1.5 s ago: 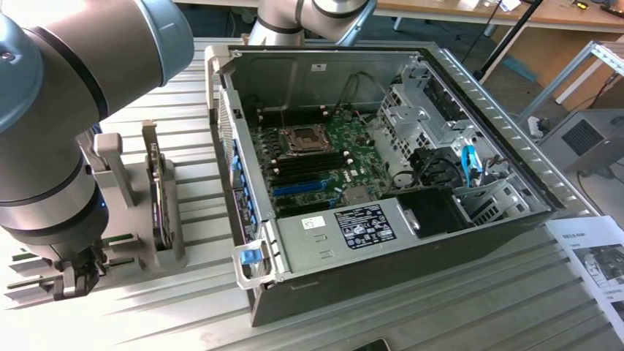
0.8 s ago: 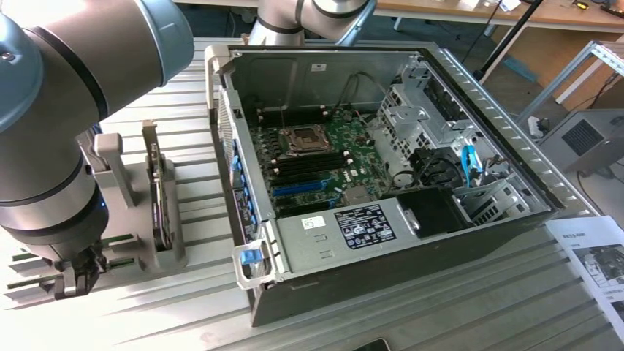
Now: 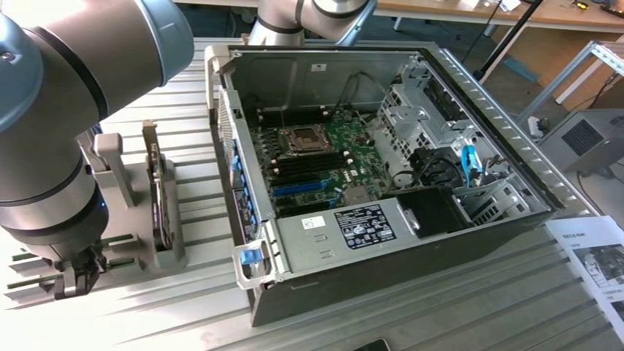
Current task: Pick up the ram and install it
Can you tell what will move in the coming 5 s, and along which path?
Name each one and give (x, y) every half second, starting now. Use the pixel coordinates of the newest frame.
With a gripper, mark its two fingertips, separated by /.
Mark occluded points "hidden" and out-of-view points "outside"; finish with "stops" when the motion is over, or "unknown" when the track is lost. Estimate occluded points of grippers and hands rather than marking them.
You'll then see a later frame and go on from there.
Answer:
green RAM stick: (71, 274) (70, 274) (69, 273) (68, 273) (66, 271) (64, 269) (61, 267) (58, 264) (55, 260) (53, 256) (50, 253)
gripper: (108, 270)/(108, 271) (108, 269)/(108, 271) (107, 268)/(107, 270) (106, 267)/(106, 268) (105, 265)/(104, 267) (103, 263)/(103, 265) (101, 261)/(101, 262) (99, 258)/(99, 259) (96, 255)/(96, 256) (94, 251)/(94, 253) (91, 247)/(91, 249)

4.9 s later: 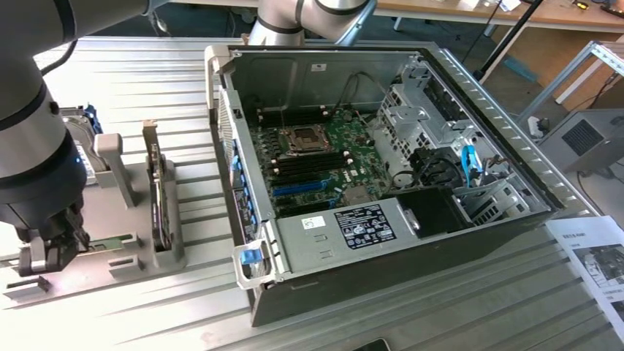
green RAM stick: (51, 253) (47, 250) (44, 246) (41, 242) (36, 236) (31, 230) (26, 224) (21, 217) (17, 211) (12, 205) (7, 199)
gripper: (91, 248)/(91, 250) (88, 244)/(88, 246) (85, 240)/(85, 241) (81, 235)/(81, 237) (77, 230)/(77, 232) (72, 223)/(72, 225) (67, 216)/(67, 218) (62, 210)/(62, 212) (57, 204)/(57, 206) (52, 198)/(52, 200) (48, 192)/(47, 194)

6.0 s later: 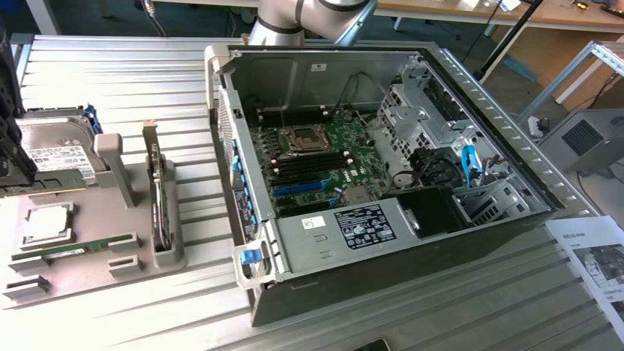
green RAM stick: (1, 188) (1, 188) (4, 187) (8, 186) (29, 183) (49, 181) (80, 176) (119, 172) (162, 168) (175, 166) (188, 164)
gripper: (40, 182)/(40, 184) (40, 182)/(40, 184) (44, 181)/(43, 183) (51, 180)/(51, 182) (61, 179)/(61, 181) (84, 176)/(84, 178) (123, 170)/(123, 172) (158, 166)/(158, 167) (199, 160)/(199, 162) (214, 158)/(214, 160) (226, 156)/(227, 158)

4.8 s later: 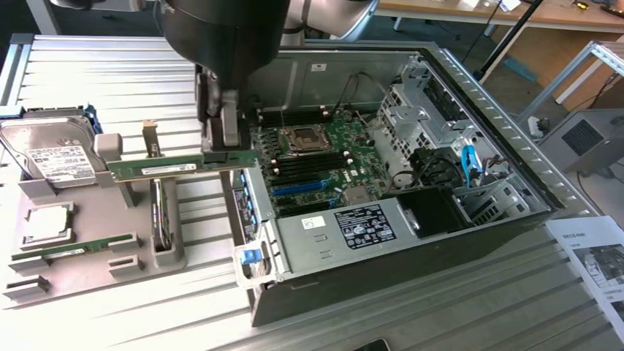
green RAM stick: (183, 165) (196, 163) (209, 162) (221, 160) (234, 159) (247, 157) (260, 156) (274, 154) (289, 153) (301, 151) (313, 149)
gripper: (222, 157)/(222, 159) (233, 155)/(233, 157) (245, 154)/(245, 155) (255, 152)/(256, 154) (266, 151)/(266, 153) (278, 149)/(279, 151) (289, 148)/(290, 149) (300, 146)/(301, 148) (316, 144)/(316, 146) (328, 143)/(329, 144) (338, 141)/(339, 143)

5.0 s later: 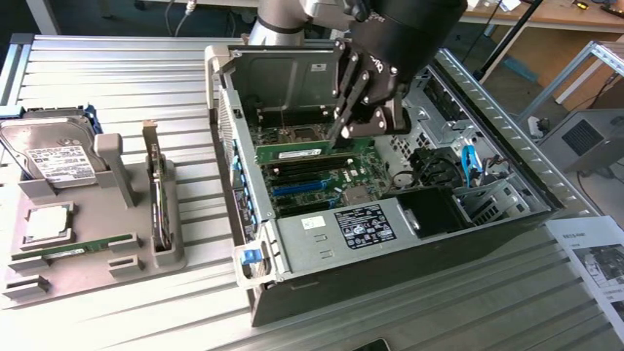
green RAM stick: (313, 149) (323, 149) (332, 148) (342, 147) (347, 146) (352, 145) (354, 144) (352, 140) (349, 134) (346, 128) (343, 123)
gripper: (338, 141)/(339, 143) (348, 140)/(349, 141) (358, 139)/(359, 140) (368, 137)/(368, 139) (376, 136)/(377, 137) (379, 136)/(380, 137) (379, 135)/(380, 136) (377, 132)/(377, 133) (373, 126)/(374, 128) (369, 121)/(370, 122) (366, 116)/(367, 118)

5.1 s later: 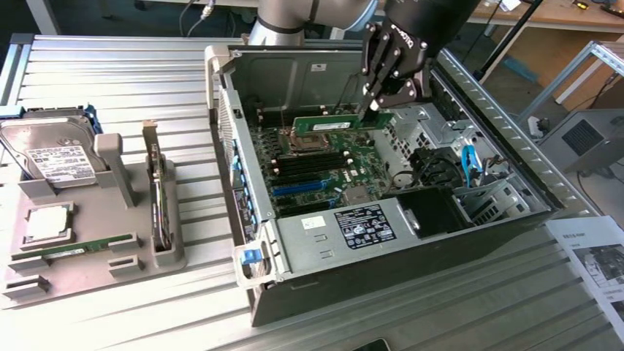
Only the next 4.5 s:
gripper: (366, 115)/(367, 117) (363, 111)/(364, 112) (360, 107)/(360, 108) (360, 107)/(361, 108) (363, 106)/(363, 108) (367, 106)/(368, 107) stops

